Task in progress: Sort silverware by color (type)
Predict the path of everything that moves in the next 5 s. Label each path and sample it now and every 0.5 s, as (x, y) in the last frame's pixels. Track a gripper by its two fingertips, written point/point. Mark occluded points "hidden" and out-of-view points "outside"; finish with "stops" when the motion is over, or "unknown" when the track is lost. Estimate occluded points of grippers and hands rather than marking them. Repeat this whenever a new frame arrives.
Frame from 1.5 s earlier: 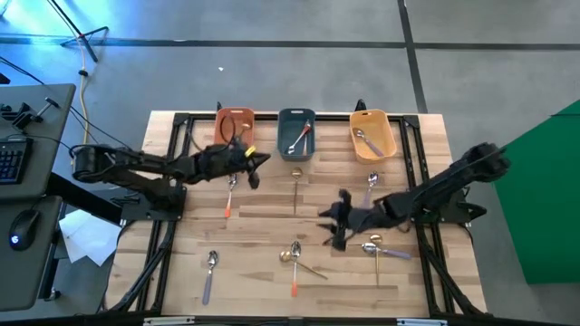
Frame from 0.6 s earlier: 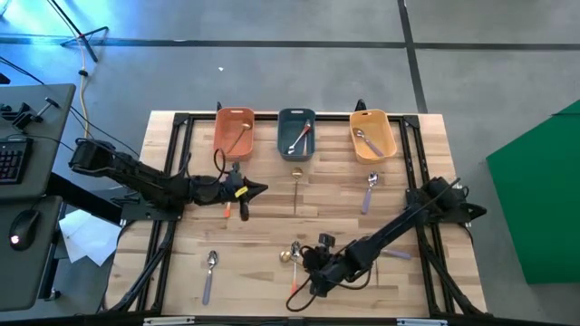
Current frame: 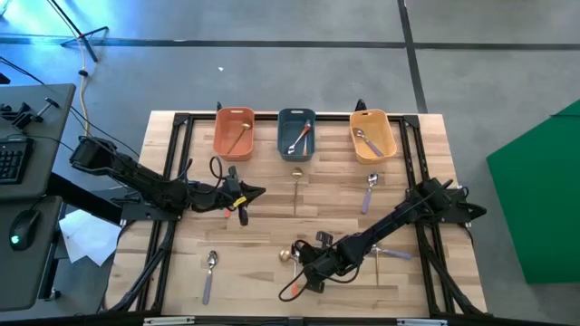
gold spoon: (302, 264) (300, 244) (297, 223) (295, 199) (295, 195) (294, 195) (273, 170) (245, 139) (238, 136) stops
robot's left gripper: (266, 190)/(266, 190) (264, 178)/(264, 178) (271, 182)/(271, 182) (275, 183)/(274, 192) (292, 188)/(290, 199) (293, 192)/(293, 193) (283, 171)/(283, 171) (248, 118)/(249, 118) (242, 118)/(242, 118) (243, 125)/(243, 125) (240, 125)/(242, 127)
robot's right gripper: (309, 262)/(309, 261) (301, 257)/(301, 257) (299, 224)/(299, 224) (291, 197)/(291, 197) (291, 194)/(291, 194) (291, 194)/(291, 194) (291, 183)/(294, 174) (294, 178)/(294, 177) stops

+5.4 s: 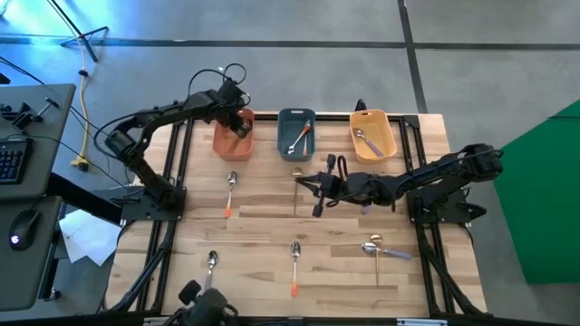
purple-handled spoon: (386, 252) (386, 252) (386, 252) (386, 252) (386, 251) (384, 244) (378, 208) (372, 163) (371, 154) (370, 146) (369, 144)
robot's left gripper: (235, 121)/(239, 124) (250, 135)/(252, 137) (256, 159)/(257, 161) (256, 163)/(257, 165) stops
robot's right gripper: (296, 179)/(296, 179) (327, 209)/(327, 209) (374, 251)/(378, 242) (386, 255)/(390, 244) (385, 257)/(387, 250) (386, 254)/(387, 252) (374, 208)/(375, 206) (366, 141)/(367, 140) (370, 138)/(372, 138) (367, 142)/(370, 140) (363, 119)/(365, 117)

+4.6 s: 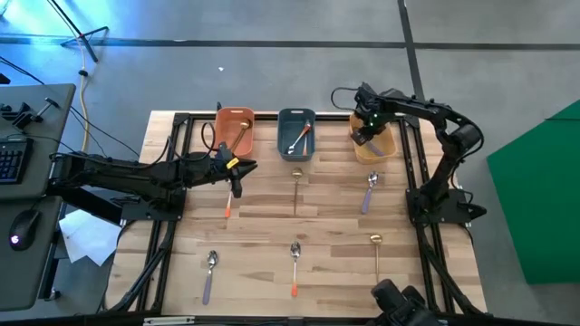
orange-handled spoon: (230, 194) (230, 194) (230, 194) (230, 194) (230, 194) (230, 194) (238, 184) (258, 159) (278, 134) (296, 134) (293, 136)
robot's left gripper: (256, 162)/(257, 165) (254, 166)/(255, 169) (252, 175)/(253, 177) (231, 181)/(233, 182) (229, 183)/(235, 188) (227, 185)/(234, 188) (232, 190)/(233, 191) (261, 177)/(261, 177) (297, 126)/(297, 126) (305, 118)/(305, 118) (297, 121)/(297, 121)
robot's right gripper: (366, 140)/(370, 137) (363, 119)/(363, 119) (349, 146)/(349, 146) (347, 152)/(348, 152) stops

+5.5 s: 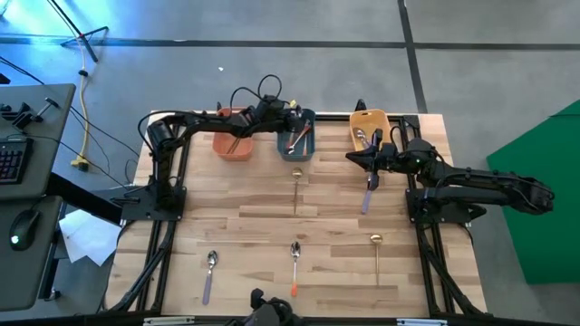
purple-handled spoon: (369, 193) (369, 193) (369, 193) (369, 193) (369, 193) (369, 193) (367, 197) (364, 204) (365, 202) (369, 193) (369, 170)
robot's left gripper: (295, 122)/(296, 122) (293, 121)/(294, 122) (288, 126)/(289, 126) (270, 156)/(270, 156) (261, 158)/(261, 158) stops
robot's right gripper: (346, 155)/(346, 155) (346, 155)/(346, 155) (352, 150)/(352, 149) (365, 175)/(371, 171) (370, 189)/(377, 188) (371, 191)/(377, 190) (364, 190)/(365, 190) (359, 185)/(361, 184) (362, 198)/(368, 196) (365, 189)/(365, 189) (358, 151)/(358, 151)

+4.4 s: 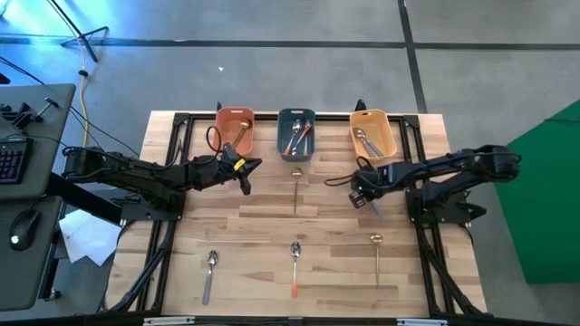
purple-handled spoon: (369, 197) (369, 174) (370, 151) (371, 139) stops
robot's left gripper: (262, 160)/(262, 160) (262, 161)/(262, 161) (262, 161)/(262, 161) (262, 161)/(263, 161) (265, 167)/(266, 168) (284, 180)/(285, 181) (294, 176)/(300, 181) (292, 177)/(298, 182) (288, 186)/(289, 186) (278, 181)/(278, 181) (260, 159)/(260, 159)
robot's right gripper: (366, 192)/(366, 192) (355, 166)/(355, 166) (369, 129)/(369, 129) (367, 137)/(367, 137) (361, 124)/(365, 121) (346, 136)/(346, 136) (346, 141)/(346, 141) stops

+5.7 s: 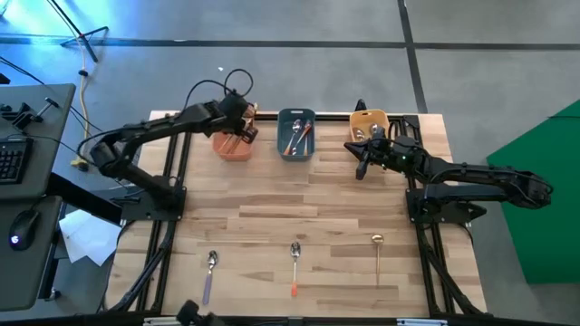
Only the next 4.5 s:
purple-handled spoon: (209, 277) (209, 277) (209, 277) (209, 277) (209, 277) (209, 277) (209, 277) hidden hidden (298, 177)
robot's left gripper: (241, 123)/(241, 123) (241, 128)/(241, 128) (244, 122)/(248, 125) (253, 157)/(256, 162) (233, 211)/(236, 215) (203, 257)/(208, 259) (204, 275)/(215, 280) (205, 273)/(209, 276) (249, 250)/(249, 250) (295, 196)/(295, 197)
robot's right gripper: (345, 144)/(345, 144) (345, 144)/(345, 144) (344, 149)/(344, 149) (343, 154)/(343, 153) (343, 152)/(343, 151) (342, 147)/(342, 147) (342, 147)/(342, 147) (342, 149)/(342, 149) (342, 152)/(342, 151) (338, 161)/(338, 158)

